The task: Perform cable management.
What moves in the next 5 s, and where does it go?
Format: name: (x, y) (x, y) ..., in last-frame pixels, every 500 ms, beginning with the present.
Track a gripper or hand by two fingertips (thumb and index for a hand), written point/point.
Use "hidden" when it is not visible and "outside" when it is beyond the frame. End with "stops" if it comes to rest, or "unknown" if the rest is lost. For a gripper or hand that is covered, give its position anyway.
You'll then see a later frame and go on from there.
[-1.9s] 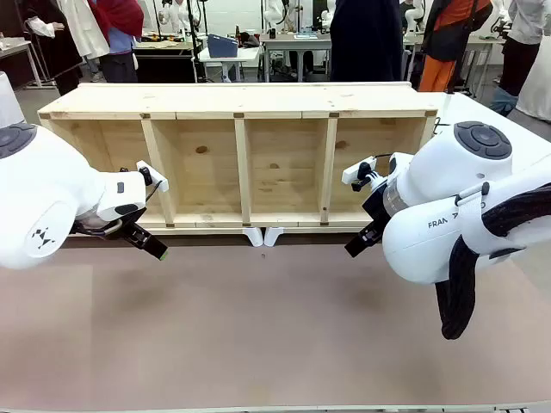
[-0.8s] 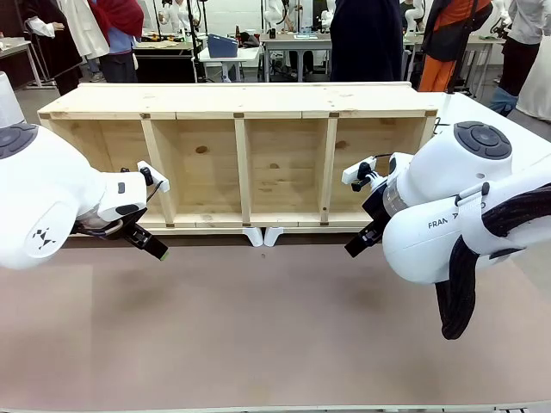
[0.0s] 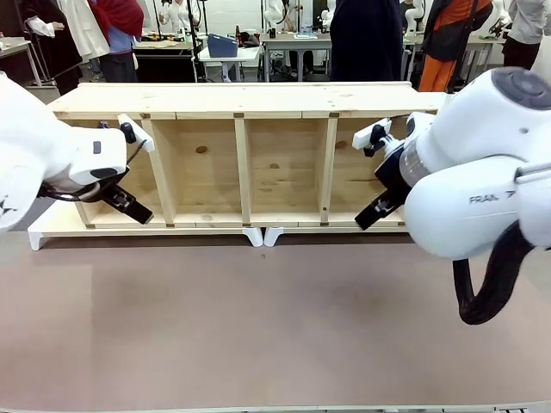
robot's left gripper: (152, 220)/(123, 197) (128, 180)/(93, 154) (67, 156)/(24, 128) (2, 138)/outside outside stops
robot's right gripper: (392, 203)/(361, 224) (429, 163)/(392, 187) (480, 140)/(436, 164) (514, 136)/(466, 156) stops

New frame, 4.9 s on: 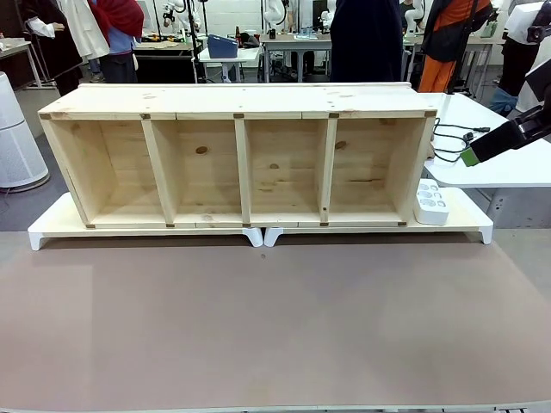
black power cable with plug: (455, 140) (455, 140) (454, 138) (450, 130) (439, 131) hidden hidden hidden hidden hidden hidden
hand on the left: outside outside outside (428, 108)/(425, 115) (396, 78)/(394, 86) (357, 44)/(361, 53) outside outside outside outside outside
hand on the right: outside outside outside outside (435, 102)/(445, 110) (313, 61)/(319, 70) outside outside outside outside outside

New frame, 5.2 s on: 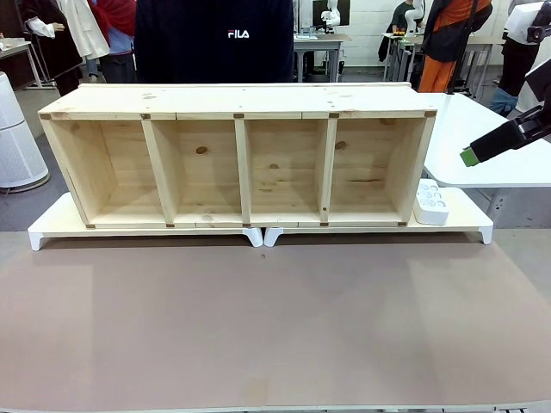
black power cable with plug: hidden hidden (162, 238) (158, 243) (151, 253) (140, 267) (138, 274) (129, 283) (125, 286) (121, 290) (120, 291)

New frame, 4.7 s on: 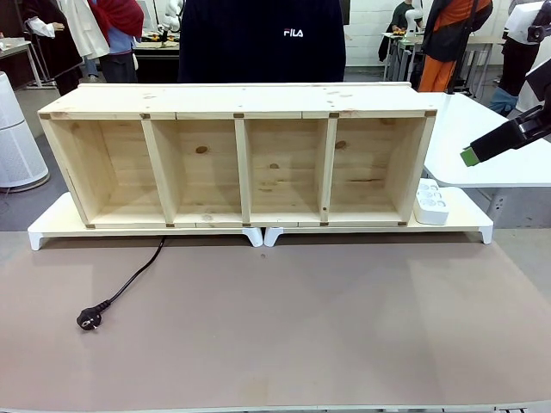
robot's right gripper: (513, 139)/(466, 158) (513, 139)/(466, 158) (513, 139)/(466, 158) (505, 139)/(458, 160) (465, 141)/(416, 163) (391, 139)/(347, 165) (311, 159)/(268, 185) (283, 185)/(243, 211) (242, 200)/(200, 223) (223, 204)/(180, 229) (222, 204)/(179, 229)

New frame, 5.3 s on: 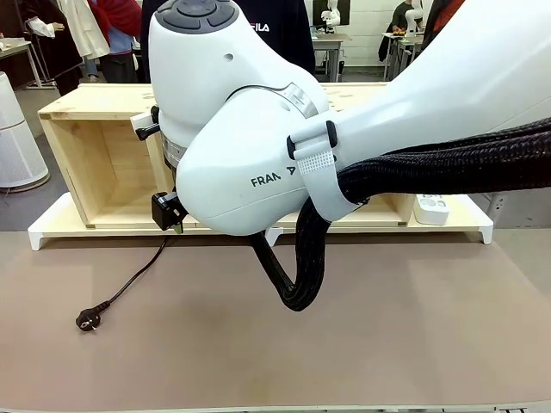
robot's right gripper: (222, 204)/(179, 228) (221, 204)/(179, 229) (184, 216)/(141, 240) (150, 239)/(117, 270) (136, 245)/(123, 282) (96, 253)/(94, 289) (83, 288)/(87, 320) (99, 297)/(108, 324) (97, 295)/(107, 322) (98, 298)/(108, 325) (102, 302)/(111, 327)

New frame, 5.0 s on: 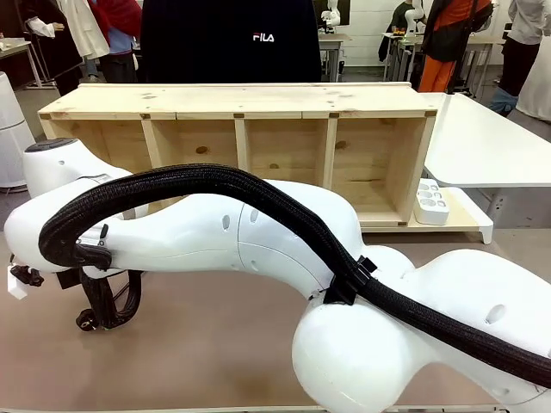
black power cable with plug: (120, 292) (123, 294) (125, 297) (125, 297) (124, 297) (125, 297) (125, 297) (125, 297) (122, 292) (120, 283) (123, 280)
robot's right gripper: (102, 302)/(111, 327) (104, 312)/(108, 324) (106, 316)/(107, 318) (106, 314)/(107, 319) (105, 315)/(107, 319) (106, 314)/(107, 319) (106, 314)/(107, 319) (106, 314)/(107, 319) (103, 308)/(104, 313) (97, 291)/(96, 296) (106, 292)/(104, 298)

